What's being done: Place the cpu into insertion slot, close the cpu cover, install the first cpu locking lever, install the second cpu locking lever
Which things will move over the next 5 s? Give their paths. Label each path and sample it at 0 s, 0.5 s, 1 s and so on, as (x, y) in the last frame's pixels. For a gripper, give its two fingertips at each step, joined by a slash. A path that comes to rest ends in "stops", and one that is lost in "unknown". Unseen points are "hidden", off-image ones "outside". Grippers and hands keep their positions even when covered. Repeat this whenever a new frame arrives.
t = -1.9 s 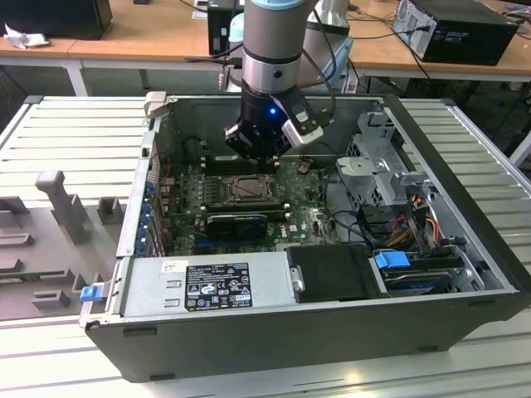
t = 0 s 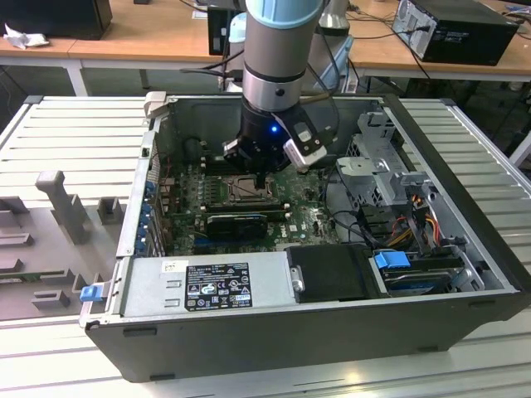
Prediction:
metal cpu locking lever: (250, 191) (250, 192) (250, 193) (250, 194) (250, 195) (250, 197) stops
gripper: (259, 186)/(258, 186) (254, 188)/(253, 188) (248, 192)/(248, 192) (243, 195)/(243, 195) (241, 199)/(241, 199) (238, 198)/(237, 198) (231, 202)/(230, 202) stops

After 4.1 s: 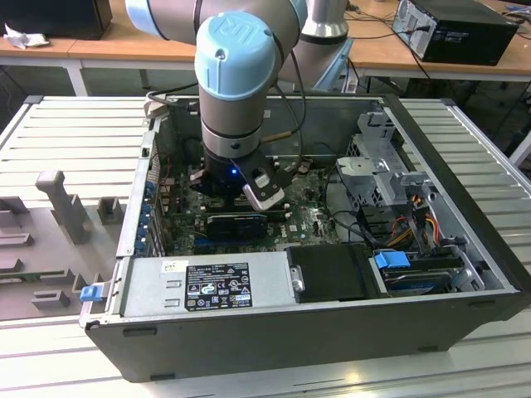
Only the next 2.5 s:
gripper: (229, 204)/(229, 204) (228, 202)/(228, 202) (226, 202)/(226, 202) (226, 201)/(225, 201) (226, 196)/(225, 197) (226, 194)/(225, 194)

